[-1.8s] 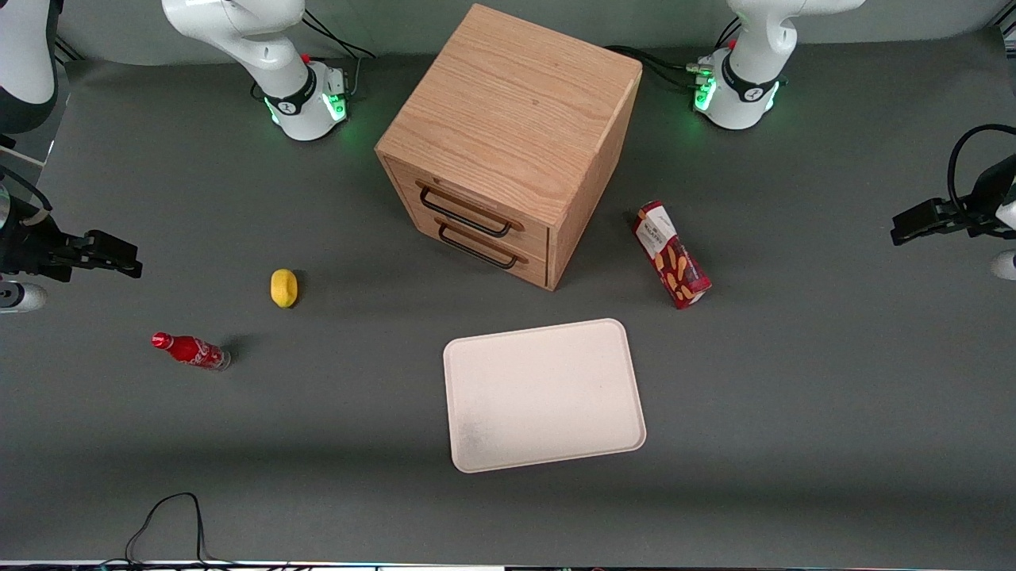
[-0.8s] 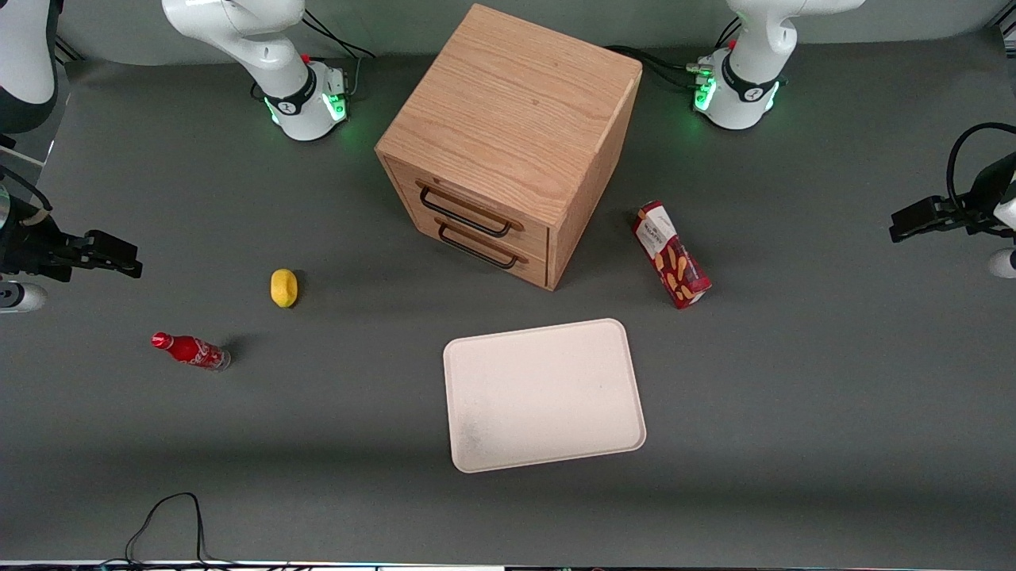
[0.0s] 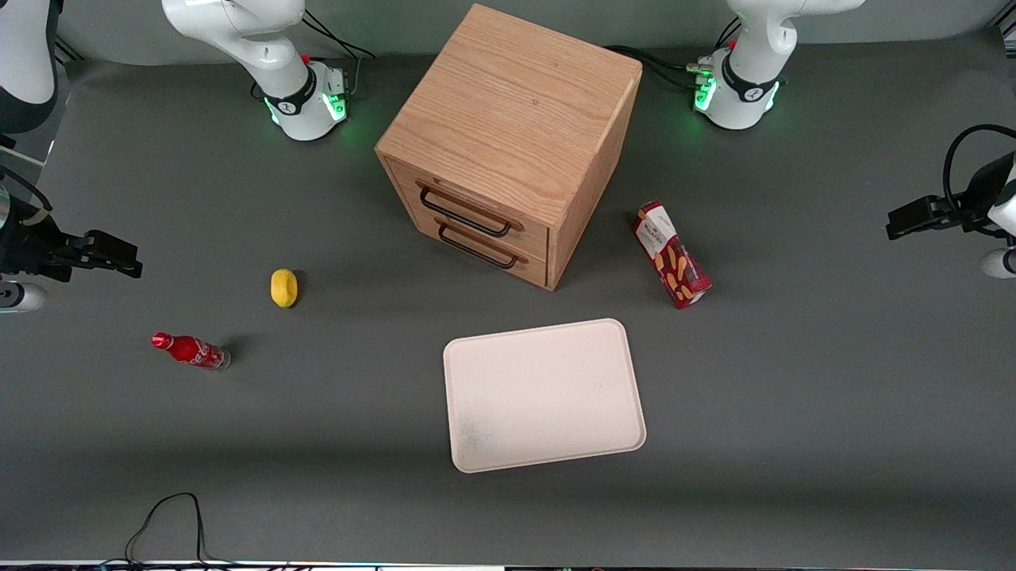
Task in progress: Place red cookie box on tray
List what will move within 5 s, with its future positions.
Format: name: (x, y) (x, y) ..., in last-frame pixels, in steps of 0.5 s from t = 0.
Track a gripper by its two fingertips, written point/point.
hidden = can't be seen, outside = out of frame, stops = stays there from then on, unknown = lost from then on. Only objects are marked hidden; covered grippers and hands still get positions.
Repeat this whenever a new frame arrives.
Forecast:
red cookie box: (673, 255) (673, 255) (673, 255) (673, 255) (673, 255) (673, 255) (673, 255) (673, 255) (673, 255) (671, 255) (702, 238)
gripper: (891, 233)/(960, 226) (893, 244)/(961, 236) (851, 253)/(906, 232) (710, 222)/(763, 199) (705, 208)/(755, 186) (684, 242)/(726, 222) (660, 259)/(698, 243) (654, 260)/(691, 245) (656, 260)/(687, 247) (669, 256)/(672, 255) (675, 251)/(676, 251)

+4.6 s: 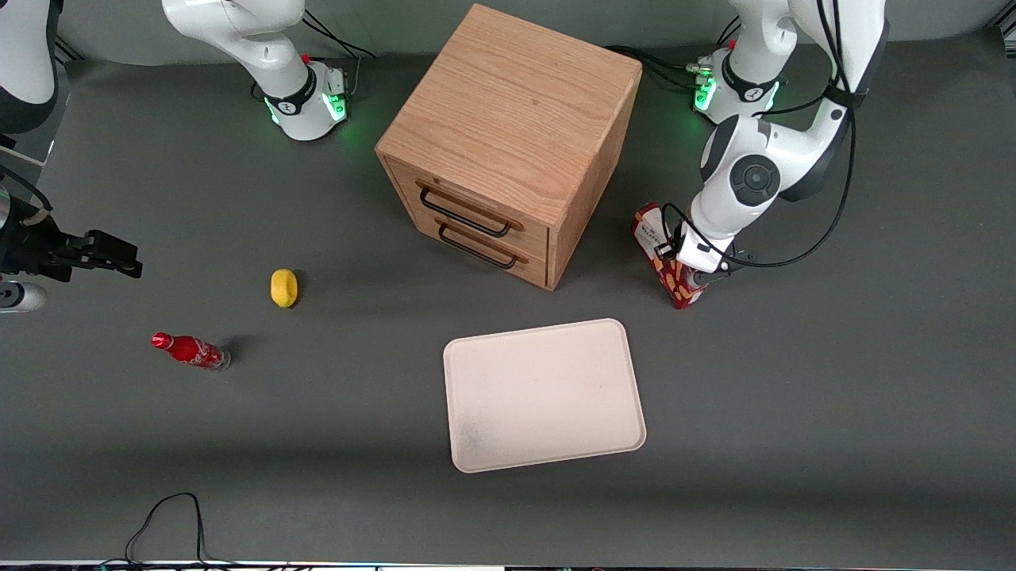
red cookie box: (670, 255) (715, 231) (759, 206) (775, 201) (695, 256) (631, 319) (618, 366) (619, 377) stops
gripper: (670, 255)/(671, 255) (683, 244)/(684, 244) (746, 209)/(747, 209) (788, 199)/(790, 199) (702, 254)/(704, 253) (615, 328)/(617, 328) (624, 371)/(625, 371) (624, 383)/(625, 383) (619, 380)/(623, 379) (604, 384)/(640, 378) (636, 371)/(685, 362)

